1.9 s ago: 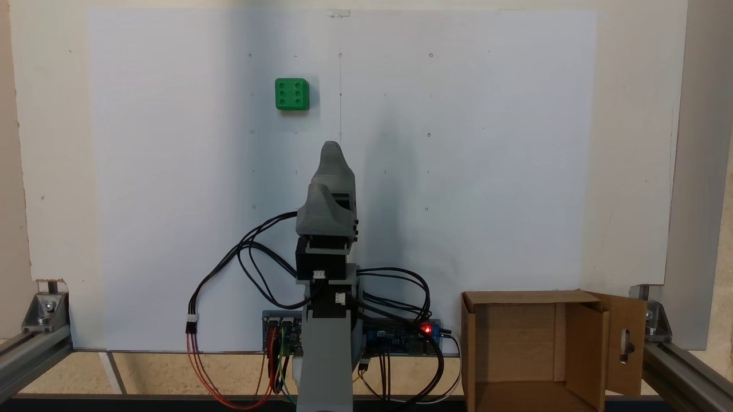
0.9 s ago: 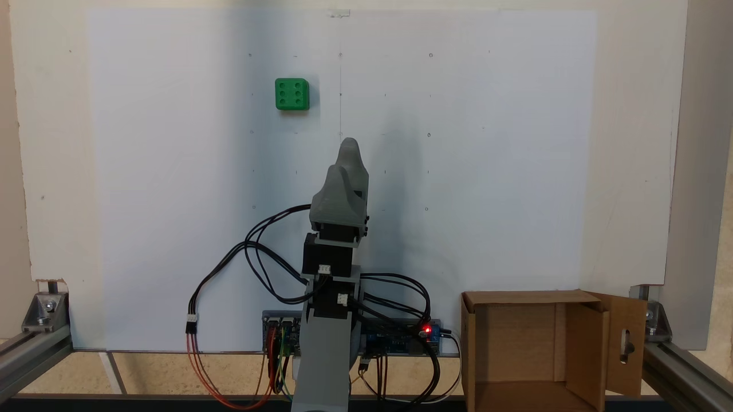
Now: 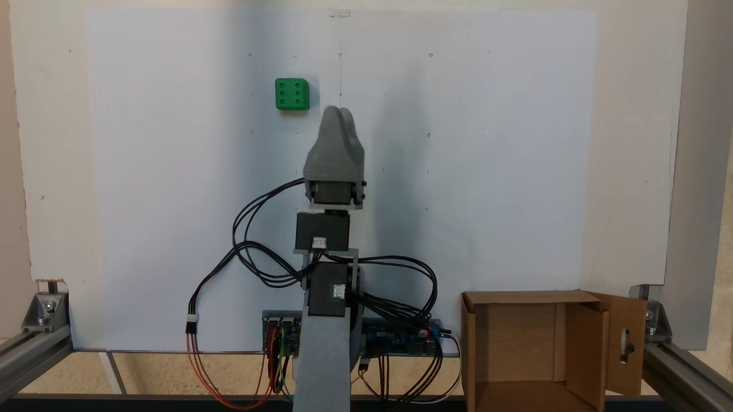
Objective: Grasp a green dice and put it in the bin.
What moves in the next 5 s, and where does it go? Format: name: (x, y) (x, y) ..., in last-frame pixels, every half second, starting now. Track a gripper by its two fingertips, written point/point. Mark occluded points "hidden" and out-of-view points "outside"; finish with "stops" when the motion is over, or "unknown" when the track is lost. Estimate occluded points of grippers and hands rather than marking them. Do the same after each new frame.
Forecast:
gripper: (317, 131)/(331, 118) (274, 96)/(283, 117) (283, 81)/(289, 131) (248, 23)/(254, 79) (250, 13)/(255, 69) (255, 15)/(259, 71) (261, 18)/(264, 72) (268, 21)/(271, 74) (274, 26)/(276, 76) stops

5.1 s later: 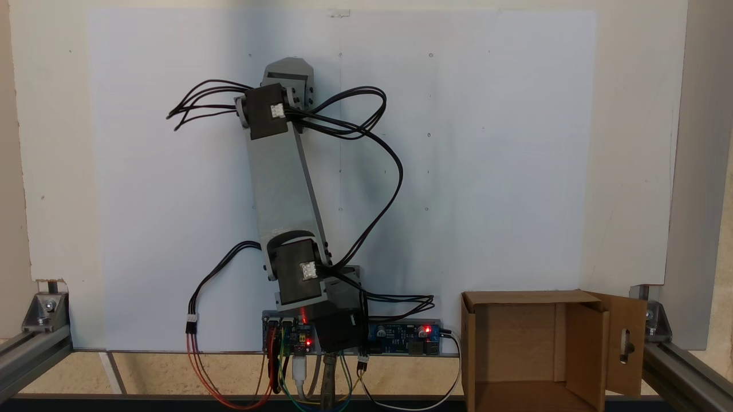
green dice: hidden hidden hidden (456, 191) (531, 350) (536, 341) hidden (535, 322) stops
gripper: (279, 35)/(280, 73) (280, 51)/(280, 74) (290, 65)/(288, 90) (505, 139)/(485, 154) (611, 370)/(581, 363) (622, 364)/(592, 358) (717, 389)/(653, 360) (510, 111)/(476, 128) (292, 94)/(300, 115) (329, 114)/(331, 120) (332, 163)/(333, 151)

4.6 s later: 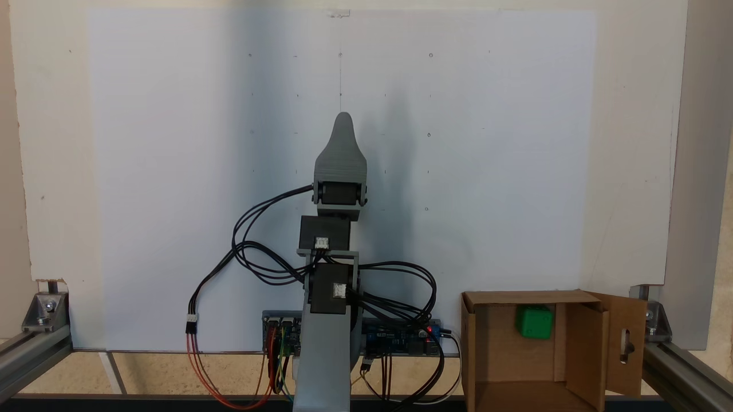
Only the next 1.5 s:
gripper: (332, 122)/(334, 125) (331, 175)/(333, 157) (326, 240)/(328, 194) (326, 240)/(328, 194)

